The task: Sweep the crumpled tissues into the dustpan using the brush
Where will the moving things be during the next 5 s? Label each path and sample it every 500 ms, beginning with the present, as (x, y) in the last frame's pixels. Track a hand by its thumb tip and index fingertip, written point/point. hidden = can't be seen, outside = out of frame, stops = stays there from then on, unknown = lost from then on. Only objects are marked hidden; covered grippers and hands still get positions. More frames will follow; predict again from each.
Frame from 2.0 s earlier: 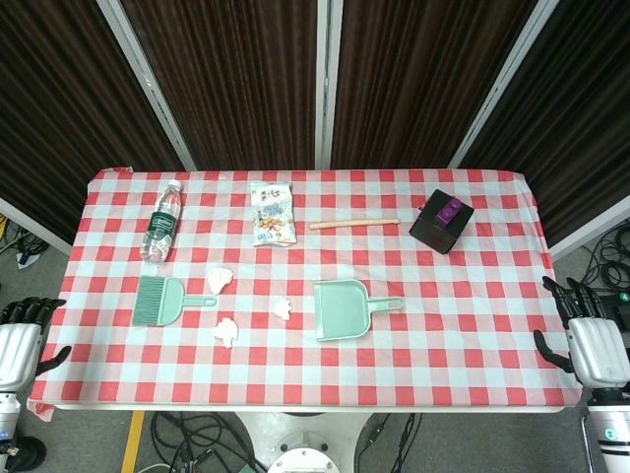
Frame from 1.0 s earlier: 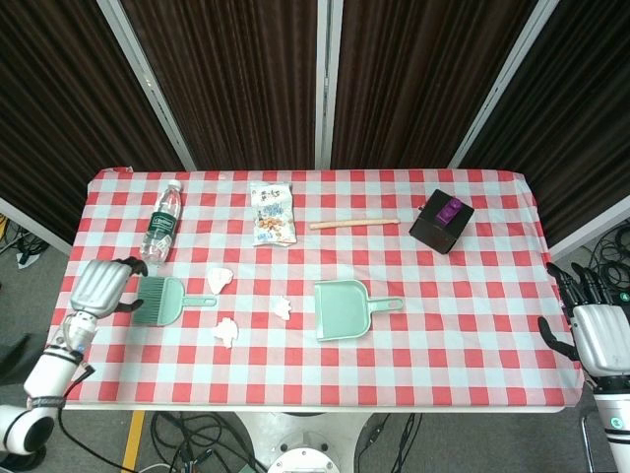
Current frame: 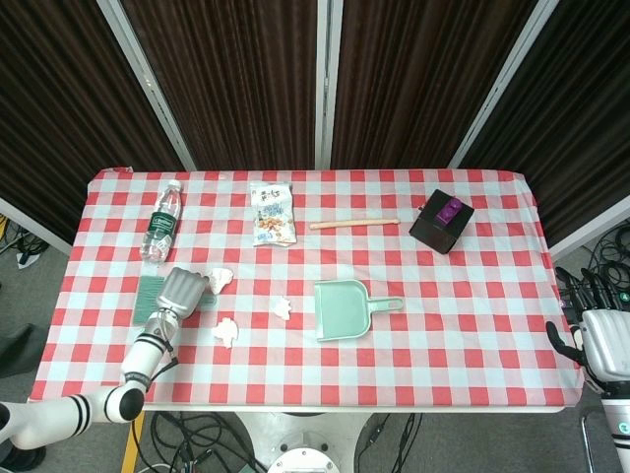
mint green hand brush: (167, 301) (167, 301) (172, 299) (164, 303) (160, 306) (159, 307) (158, 307) (165, 297) (186, 282) (224, 289) (258, 302)
mint green dustpan: (349, 309) (349, 309) (349, 309) (349, 309) (349, 309) (349, 309) (348, 309) (344, 301) (334, 304) (317, 298) (306, 298)
left robot hand: (197, 306)/(208, 283) (198, 308)/(209, 292) (200, 306)/(210, 288) (190, 307)/(196, 291) (185, 309)/(189, 293) (184, 311)/(188, 296) (183, 310)/(187, 295) (185, 296)/(187, 279) (204, 277)/(205, 263) (243, 281)/(244, 267) (274, 292)/(274, 279)
right robot hand: (549, 322)/(557, 268) (551, 324)/(559, 269) (544, 327)/(551, 272) (456, 319)/(446, 280) (401, 315)/(387, 288) (387, 314)/(374, 293) (382, 311)/(372, 292) (377, 300)/(367, 282) (366, 302)/(355, 283) (348, 296)/(338, 277) (336, 294)/(326, 275)

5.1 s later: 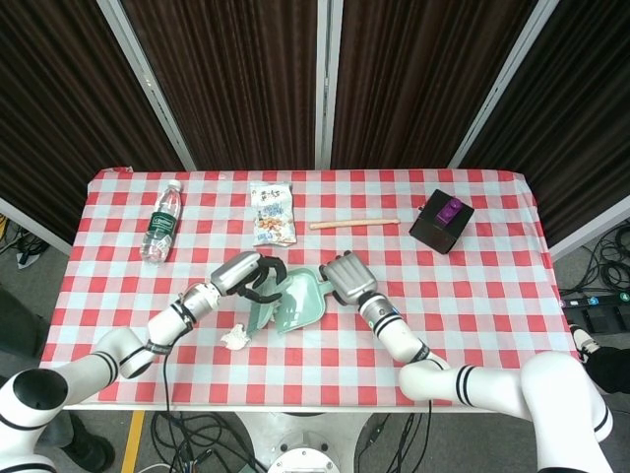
mint green hand brush: (265, 305) (243, 299) (219, 317) (240, 323) (268, 311) (278, 305) (243, 289) (234, 272) (259, 275) (279, 283) (269, 287)
mint green dustpan: (303, 299) (307, 300) (307, 306) (302, 309) (297, 308) (299, 304) (308, 293) (312, 281) (307, 277) (300, 280) (298, 285)
crumpled white tissue: hidden (255, 284) (254, 284) (254, 284) hidden hidden hidden (256, 275) (267, 275) (291, 277) (292, 285)
crumpled white tissue: (235, 338) (235, 338) (235, 338) (244, 337) (260, 329) hidden (262, 323) stops
small crumpled white tissue: (273, 309) (274, 309) (274, 309) (272, 309) hidden hidden (289, 290) (293, 277) (292, 272) (298, 270) (300, 271)
left robot hand: (281, 295)/(281, 281) (254, 289)/(254, 273) (236, 309)/(234, 295) (259, 315)/(258, 300) (288, 301)/(287, 285) (295, 294)/(292, 279) (258, 278)/(255, 263) (249, 257)/(244, 244) (274, 258)/(270, 245) (289, 262)/(286, 249) (280, 268)/(277, 255)
right robot hand: (334, 294)/(324, 275) (338, 292)/(327, 274) (339, 297)/(327, 280) (332, 300)/(320, 282) (328, 298)/(316, 280) (329, 295)/(320, 277) (339, 286)/(331, 269) (343, 278)/(336, 261) (337, 275)/(332, 258) (331, 278)/(325, 261) (329, 281)/(323, 265)

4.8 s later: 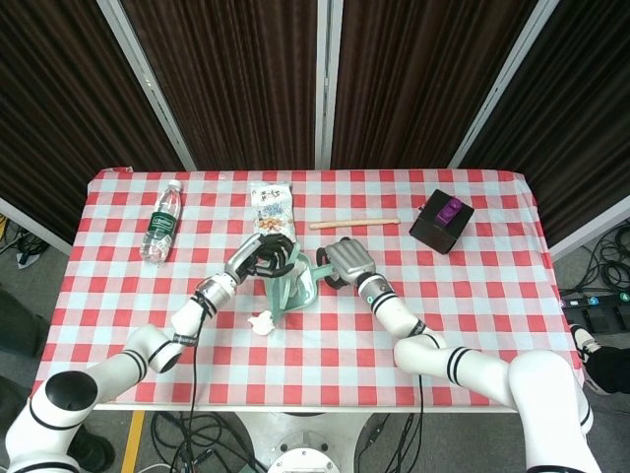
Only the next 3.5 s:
mint green hand brush: (282, 286) (251, 289) (238, 309) (272, 314) (277, 306) (278, 297) (235, 285) (216, 275)
mint green dustpan: (295, 281) (302, 291) (303, 301) (293, 307) stops
crumpled white tissue: (291, 282) (293, 291) (295, 301) (287, 308) stops
crumpled white tissue: (262, 323) (263, 324) (263, 324) hidden hidden (290, 320) stops
small crumpled white tissue: (299, 268) (301, 276) (301, 285) (292, 289) stops
left robot hand: (292, 266)/(289, 252) (261, 272)/(258, 259) (250, 299)/(246, 285) (281, 302)/(276, 287) (290, 292)/(285, 278) (289, 284)/(284, 269) (253, 278)/(249, 263) (225, 271)/(231, 242)
right robot hand: (326, 279)/(321, 262) (333, 284)/(326, 269) (335, 291)/(325, 275) (324, 296)/(315, 280) (324, 297)/(315, 280) (326, 298)/(308, 265) (357, 282)/(335, 237) (397, 274)/(379, 225)

